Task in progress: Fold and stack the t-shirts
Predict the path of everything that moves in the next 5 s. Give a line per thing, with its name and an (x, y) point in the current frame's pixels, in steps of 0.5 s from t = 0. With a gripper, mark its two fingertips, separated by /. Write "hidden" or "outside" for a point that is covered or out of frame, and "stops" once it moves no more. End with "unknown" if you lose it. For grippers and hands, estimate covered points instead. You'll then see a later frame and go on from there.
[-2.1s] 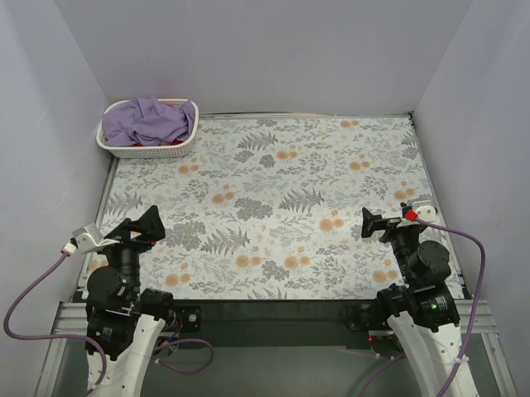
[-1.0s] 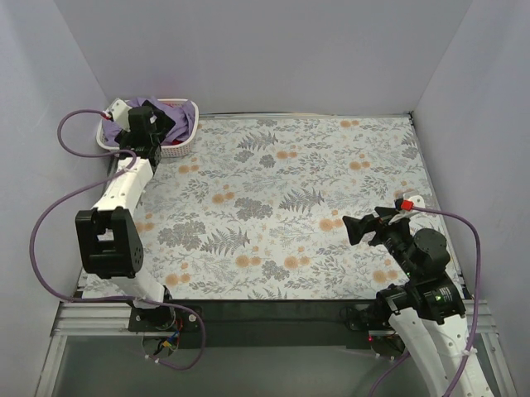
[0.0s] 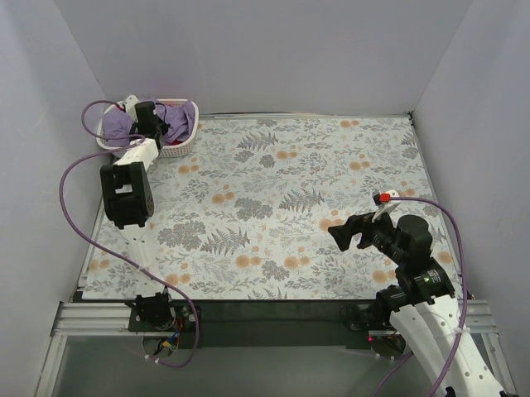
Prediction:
purple t-shirt: (149, 122) (153, 104) (254, 105) (321, 146) (324, 202) (325, 217) (325, 217) (318, 218) (305, 221) (290, 226) (287, 227)
robot's left gripper: (162, 121)/(162, 121) (143, 71)/(143, 70) (251, 61)/(251, 60) (263, 155)/(270, 144) (255, 219)/(266, 203) (295, 227)/(309, 218) (298, 238)/(305, 236) (272, 211)/(272, 211) (215, 177)/(215, 177) (222, 159)/(234, 147) (228, 210)/(242, 193)
robot's right gripper: (330, 226)/(353, 217) (331, 225)/(355, 216) (338, 217)/(364, 207) (343, 213)/(370, 203) (328, 223)/(351, 217) (330, 243)/(347, 242) (327, 251)/(343, 251) (322, 256)/(326, 255) (296, 282)/(297, 281) (252, 272)/(261, 262) (308, 231)/(325, 226)

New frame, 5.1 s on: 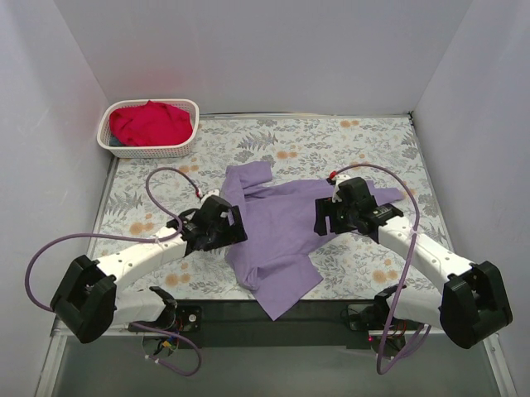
purple t-shirt: (287, 227) (287, 227) (285, 227) (277, 222) (277, 222) (277, 222) (286, 213) (277, 207) stops
robot's left gripper: (229, 245)/(243, 228) (233, 258)/(238, 251) (217, 232)/(217, 232) (201, 223)/(201, 223) (200, 218)/(200, 218) (199, 218)/(199, 218) (196, 218)/(196, 218) (192, 212)/(192, 212) (196, 185)/(197, 183) (193, 208)/(198, 195) (214, 235)/(221, 222)
robot's right gripper: (316, 228)/(333, 225) (323, 228)/(341, 226) (337, 220)/(355, 222) (369, 205)/(383, 214) (388, 204)/(399, 215) (392, 202)/(395, 204) (393, 161)/(393, 161) (398, 144)/(398, 144) (388, 172)/(388, 172) (375, 172)/(375, 172) (371, 176)/(371, 176)

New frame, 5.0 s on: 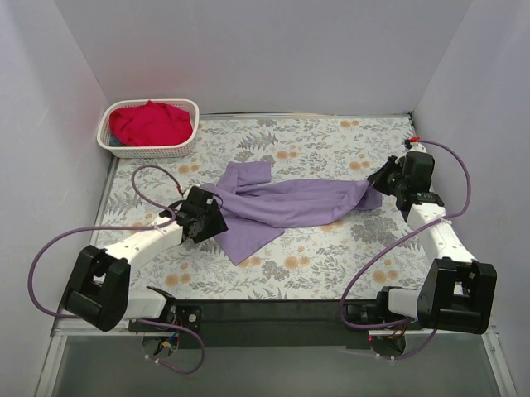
purple t-shirt: (277, 204) (277, 204) (277, 204) (277, 203) (280, 178) (265, 159) (284, 191) (296, 156) (275, 139) (282, 196) (296, 226)
robot's left gripper: (215, 236)/(223, 224) (227, 254)/(238, 243) (235, 254)/(242, 248) (231, 244)/(231, 244) (179, 139)/(179, 139) (90, 98)/(90, 98) (176, 51)/(176, 51) (198, 56)/(198, 56) (94, 77)/(94, 77) (174, 43)/(174, 43) (226, 137)/(226, 137)
robot's right gripper: (370, 176)/(370, 176) (370, 176)/(370, 176) (370, 178)/(370, 178) (370, 178)/(370, 178) (394, 137)/(394, 137) (455, 96)/(455, 96) (435, 89)/(435, 89) (422, 101)/(422, 101) (466, 108)/(466, 108) (459, 89)/(459, 89) (386, 157)/(386, 157)

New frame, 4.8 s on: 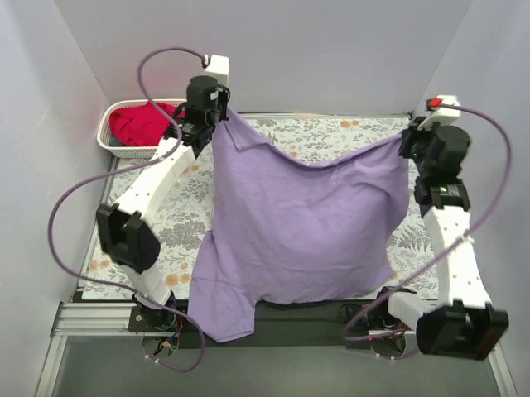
robot's left gripper: (223, 103)/(223, 103) (228, 140)/(228, 140) (236, 125)/(238, 124) (205, 169)/(217, 152) (201, 216)/(207, 206) (205, 226)/(209, 219) (193, 217)/(193, 217) (188, 217)/(194, 201) (210, 178)/(211, 176) (236, 179)/(236, 179) (260, 184)/(263, 181)
robot's right gripper: (406, 129)/(406, 129) (379, 160)/(379, 160) (394, 151)/(394, 151) (376, 152)/(389, 155) (322, 202)/(332, 202) (320, 224)/(329, 224) (322, 225)/(331, 225) stops

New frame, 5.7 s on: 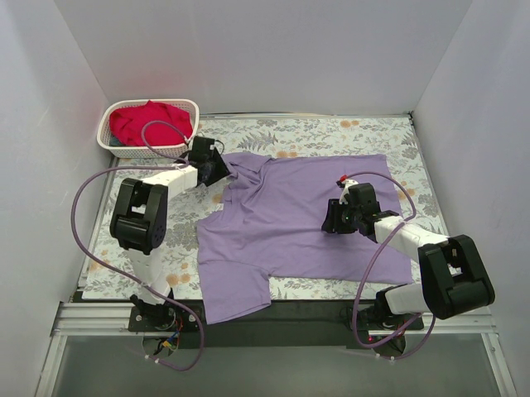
robot's left gripper: (222, 178)/(226, 170) (228, 175)/(232, 168) (233, 172)/(234, 169) (224, 163)/(224, 163) (212, 158)/(218, 152) (199, 194)/(208, 178) (203, 231)/(206, 225) (193, 234)/(193, 234) (183, 244)/(183, 238) (182, 224)/(188, 204) (169, 214)/(175, 194)
robot's right gripper: (323, 227)/(332, 227) (323, 228)/(332, 227) (323, 228)/(332, 227) (325, 229)/(333, 228) (327, 231)/(337, 231) (319, 237)/(332, 235) (311, 241)/(324, 238) (310, 242)/(323, 238) (313, 241)/(327, 237) (299, 242)/(311, 236) (253, 269)/(262, 257)

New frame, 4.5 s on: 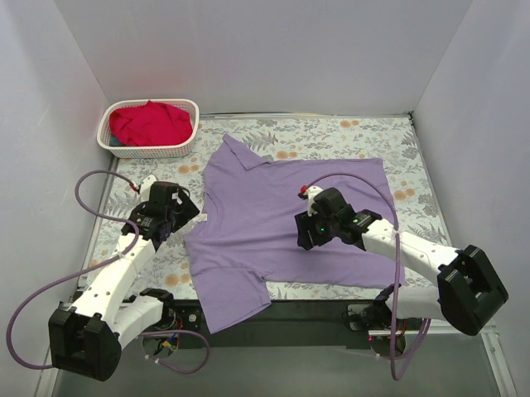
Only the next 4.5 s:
robot's left gripper: (182, 224)/(188, 204) (169, 214)/(175, 194) (166, 213)/(173, 193) (187, 208)/(195, 189) (213, 184)/(217, 177) (218, 186)/(224, 178) (215, 187)/(222, 177) (209, 182)/(214, 174) (210, 184)/(210, 183) (226, 173)/(227, 172)
robot's right gripper: (299, 242)/(310, 236) (253, 269)/(262, 257) (259, 294)/(265, 279) (270, 238)/(282, 225) (350, 172)/(365, 174) (367, 169)/(379, 172) (382, 162)/(393, 167) (386, 164)/(398, 168) stops

